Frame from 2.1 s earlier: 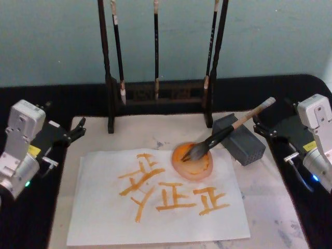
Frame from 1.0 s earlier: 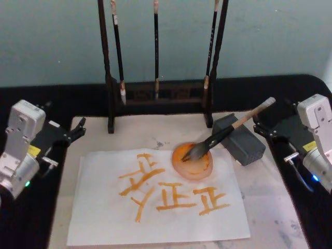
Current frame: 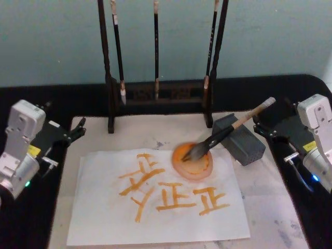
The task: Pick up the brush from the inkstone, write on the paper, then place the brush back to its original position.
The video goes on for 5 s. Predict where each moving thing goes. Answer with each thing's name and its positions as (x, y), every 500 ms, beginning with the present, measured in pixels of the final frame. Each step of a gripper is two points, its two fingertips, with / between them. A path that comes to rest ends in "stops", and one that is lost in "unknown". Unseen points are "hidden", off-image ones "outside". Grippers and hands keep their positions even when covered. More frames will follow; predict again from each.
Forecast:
large calligraphy brush: (226, 131) (226, 131) (226, 131) (226, 131) (226, 131) (226, 131) (226, 131) (226, 131) (226, 131) (226, 130) (226, 125)
robot's right gripper: (255, 115)/(284, 98) (255, 114)/(284, 97) (252, 112)/(279, 106) (250, 110)/(271, 119) (248, 101)/(263, 117) (245, 94)/(259, 111) (242, 97)/(257, 113) (243, 97)/(256, 112) (247, 101)/(253, 108) (249, 104)/(252, 107) (248, 98)/(251, 101)

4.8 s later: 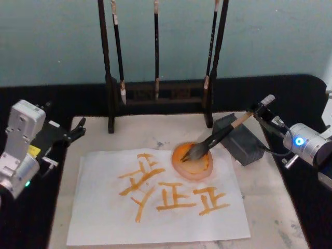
large calligraphy brush: (226, 130) (227, 116) (226, 106) (216, 114) (206, 137) (198, 156) (190, 167) (181, 172) (179, 176) (184, 178) (193, 177)
robot's right gripper: (249, 103)/(251, 107) (248, 85)/(251, 88) (242, 68)/(246, 70) (222, 75)/(226, 73) (204, 109)/(208, 104) (194, 130)/(197, 124) (184, 143)/(187, 136) (175, 148)/(178, 141) (172, 150)/(175, 143) (178, 155)/(181, 149) (189, 154)/(192, 147)

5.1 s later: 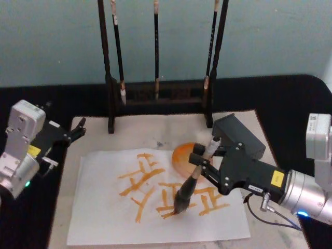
large calligraphy brush: (195, 177) (205, 176) (212, 164) (215, 133) (219, 114) (220, 118) (221, 121) (222, 125) (223, 126) stops
robot's right gripper: (191, 154)/(194, 147) (202, 153)/(205, 147) (208, 141)/(212, 135) (219, 98)/(223, 94) (234, 73)/(238, 73) (244, 82)/(247, 85) (241, 90)/(244, 93) (241, 93)/(244, 96) (243, 94)/(246, 97) (242, 94)/(246, 98) (238, 89)/(249, 101)

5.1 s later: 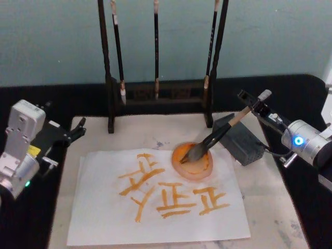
robot's right gripper: (237, 89)/(249, 101) (236, 90)/(251, 104) (239, 94)/(254, 108) (241, 96)/(256, 111) (246, 102)/(261, 117) (250, 105)/(268, 115) (224, 114)/(252, 101) (213, 125)/(240, 104) stops

